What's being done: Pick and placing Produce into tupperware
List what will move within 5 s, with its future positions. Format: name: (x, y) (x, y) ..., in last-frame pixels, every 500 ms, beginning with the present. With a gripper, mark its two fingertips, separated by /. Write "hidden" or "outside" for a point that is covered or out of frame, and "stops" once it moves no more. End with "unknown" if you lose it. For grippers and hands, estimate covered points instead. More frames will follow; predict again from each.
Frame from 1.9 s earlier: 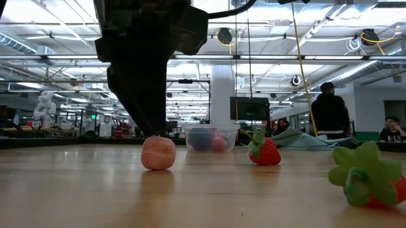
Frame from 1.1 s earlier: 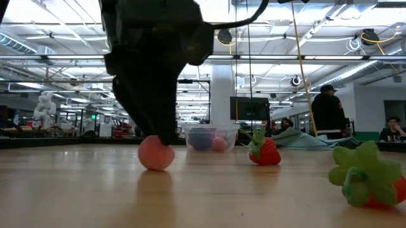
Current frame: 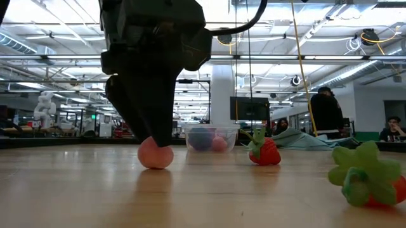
peach-colored toy fruit: (155, 152) (155, 152) (154, 152) (154, 153) (159, 134) (179, 76) (196, 91) (197, 110) (200, 114) (205, 118) (208, 126)
robot's left gripper: (151, 148)/(164, 144) (144, 161)/(158, 160) (155, 159)/(167, 157) (156, 159)/(163, 157) (160, 147)/(167, 146) (182, 70)/(186, 70) (198, 85)/(202, 86) (195, 113)/(199, 114) (204, 115)/(209, 115) (203, 119)/(208, 118) (201, 121)/(207, 122)

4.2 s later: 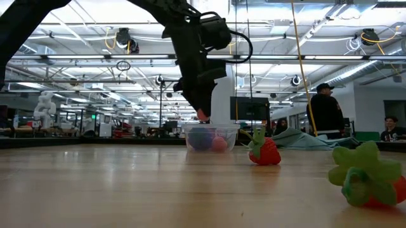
peach-colored toy fruit: (203, 114) (206, 121) (209, 128) (211, 134) stops
robot's left gripper: (204, 115)/(209, 115) (201, 122)/(206, 122) (200, 121)/(209, 122) (201, 107)/(212, 106) (184, 36)/(194, 28) outside outside outside stops
robot's right gripper: outside outside outside outside outside outside (295, 56)/(261, 69) (283, 110)/(255, 113) (277, 116)/(250, 119) (276, 140)/(247, 140) (275, 149)/(247, 147)

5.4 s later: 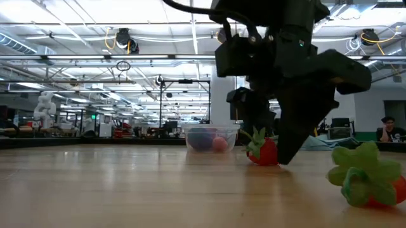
toy strawberry: (263, 149) (262, 149) (261, 149) (239, 127) (217, 105) (199, 87) (215, 106) (222, 118) (218, 130) (217, 135) (217, 135)
robot's right gripper: (280, 163)/(252, 158) (276, 164)/(251, 159) (271, 163)/(256, 160) (268, 153)/(254, 151) (213, 93)/(206, 93) (198, 91)/(197, 94) (216, 111)/(214, 113) (223, 124)/(221, 126) (216, 122)/(214, 123) (213, 107)/(210, 107) (269, 6)/(248, 35)

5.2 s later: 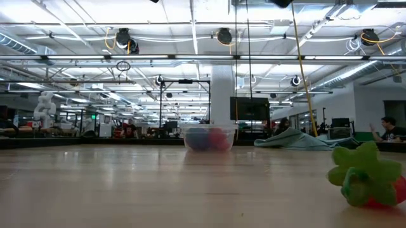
toy strawberry: (370, 178) (370, 178) (370, 178) (370, 178) (364, 177) (354, 176) (334, 173) (318, 161) (255, 118) (216, 78) (203, 60)
robot's left gripper: (158, 2)/outside outside outside outside outside outside outside outside outside outside outside
robot's right gripper: outside outside/(313, 18) outside/(333, 146) outside/(322, 188) outside/(321, 199) (376, 194)/(317, 199) (360, 196)/(323, 198) (345, 173)/(313, 179) (254, 119)/(242, 121) (218, 83)/(213, 85) (199, 53)/(198, 55)

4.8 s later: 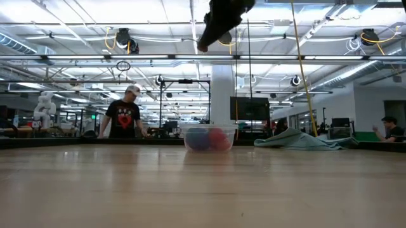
toy strawberry: (202, 46) (203, 80) (201, 107) (204, 124) (207, 129) (207, 132) stops
robot's right gripper: (202, 49)/(200, 51) (201, 81)/(201, 82) (200, 119)/(199, 119) (204, 125)/(204, 125) (201, 126)/(201, 125) (201, 121)/(200, 121) (213, 44)/(211, 49) outside outside outside outside

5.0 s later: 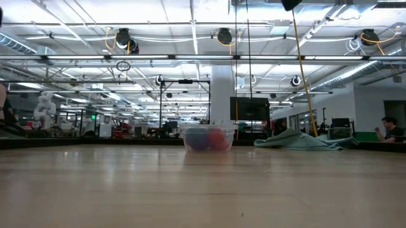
robot's left gripper: outside (100, 15)/outside (112, 35)/(101, 17) (94, 33)/(81, 14) (96, 43)/(83, 26) (96, 44)/(84, 27) (96, 44)/(86, 27) (95, 51)/(85, 36) (97, 64)/(89, 53) (96, 67)/(88, 56) (98, 62)/(90, 50)
robot's right gripper: outside outside outside/(293, 13) (317, 7)/(305, 20) (310, 29)/(300, 40) (344, 1)/(321, 17) (323, 28)/(307, 41) (323, 45)/(307, 55) (323, 47)/(307, 57) (327, 40)/(310, 51) (333, 31)/(315, 41)

